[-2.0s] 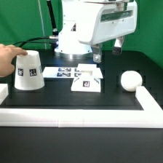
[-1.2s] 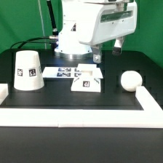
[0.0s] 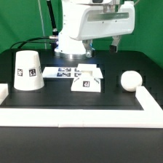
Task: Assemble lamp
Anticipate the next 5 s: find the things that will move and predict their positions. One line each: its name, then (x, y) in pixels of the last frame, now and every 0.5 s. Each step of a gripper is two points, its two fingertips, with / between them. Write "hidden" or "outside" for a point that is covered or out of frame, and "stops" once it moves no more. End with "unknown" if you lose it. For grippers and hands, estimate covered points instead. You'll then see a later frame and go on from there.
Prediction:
white lamp base: (86, 80) (86, 80) (86, 80) (86, 80) (86, 80) (86, 80) (86, 80) (86, 80) (86, 80) (86, 80) (89, 83)
gripper: (92, 56)/(111, 52) (86, 56)/(106, 53) (77, 58)/(101, 56) (74, 58)/(98, 56) (69, 62)/(94, 61) (70, 63)/(95, 63) (73, 65)/(97, 65) (73, 68)/(98, 68) (75, 71)/(97, 70) (77, 71)/(95, 71) (78, 72)/(96, 72)

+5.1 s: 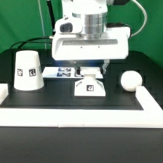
white lamp base: (90, 84) (99, 89) (107, 93) (113, 96) (119, 99) (125, 102) (129, 103) stops
gripper: (79, 73)/(98, 73) (88, 79)/(109, 78) (98, 85)/(120, 83) (101, 86)/(123, 85) (107, 89)/(129, 87) (118, 93)/(141, 91) (119, 95)/(143, 93) (118, 96)/(144, 93) (113, 88)/(143, 86) (111, 79)/(138, 77) (120, 76)/(147, 73)

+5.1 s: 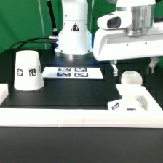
white light bulb: (131, 81) (131, 81) (131, 81) (131, 81) (131, 81) (131, 81) (131, 81) (131, 81) (131, 81) (129, 79) (125, 71)
gripper: (120, 76)/(147, 73) (118, 76)/(145, 74) (122, 78)/(147, 76) (122, 79)/(146, 77) (121, 77)/(145, 76) (119, 77)/(143, 76) (117, 78)/(141, 77) (119, 83)/(142, 82) (117, 84)/(139, 84) (118, 84)/(137, 83) (115, 79)/(134, 76)

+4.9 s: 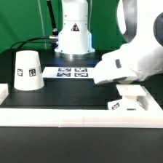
white light bulb: (125, 74) (124, 60) (126, 61) (124, 64) (120, 64) (116, 58) (116, 57) (121, 51) (131, 40) (130, 45) (132, 51)
gripper: (115, 82)/(134, 78) (113, 68)/(133, 64) (114, 69)/(135, 65) (113, 69)/(134, 65) (110, 67)/(132, 64) (106, 56)/(128, 55) (105, 58)/(127, 56) (109, 52)/(131, 51) (119, 39)/(142, 38) (120, 43)/(142, 43) (124, 49)/(144, 49)

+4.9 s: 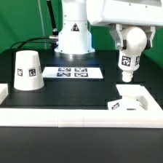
white light bulb: (132, 51) (132, 54) (133, 59) (135, 59) (137, 59) (136, 60) (136, 61) (136, 64) (135, 66) (137, 67) (141, 70)
gripper: (124, 49)/(144, 49) (124, 52)/(144, 51) (125, 57)/(145, 57) (128, 59)/(148, 59) (130, 57)/(149, 57) (128, 58)/(148, 58) (129, 59)/(148, 59) (129, 63)/(149, 62) (128, 66)/(148, 65) (126, 65)/(148, 64) (122, 60)/(146, 60)

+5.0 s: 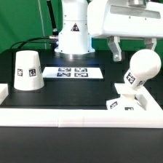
white lamp base: (127, 102) (127, 102) (127, 102) (127, 102) (127, 102) (127, 102) (127, 102) (125, 102) (121, 102) (118, 102) (116, 101)
white light bulb: (141, 70) (141, 70) (141, 70) (141, 70) (141, 70) (141, 70) (140, 70) (137, 69) (132, 68) (128, 67) (125, 66)
gripper: (122, 60)/(146, 60) (122, 60)/(146, 59) (124, 62)/(147, 59) (125, 63)/(149, 57) (125, 65)/(149, 58) (127, 67)/(152, 60) (131, 70)/(154, 64) (128, 69)/(150, 63) (123, 66)/(144, 61) (121, 67)/(142, 62) (114, 63)/(136, 59)

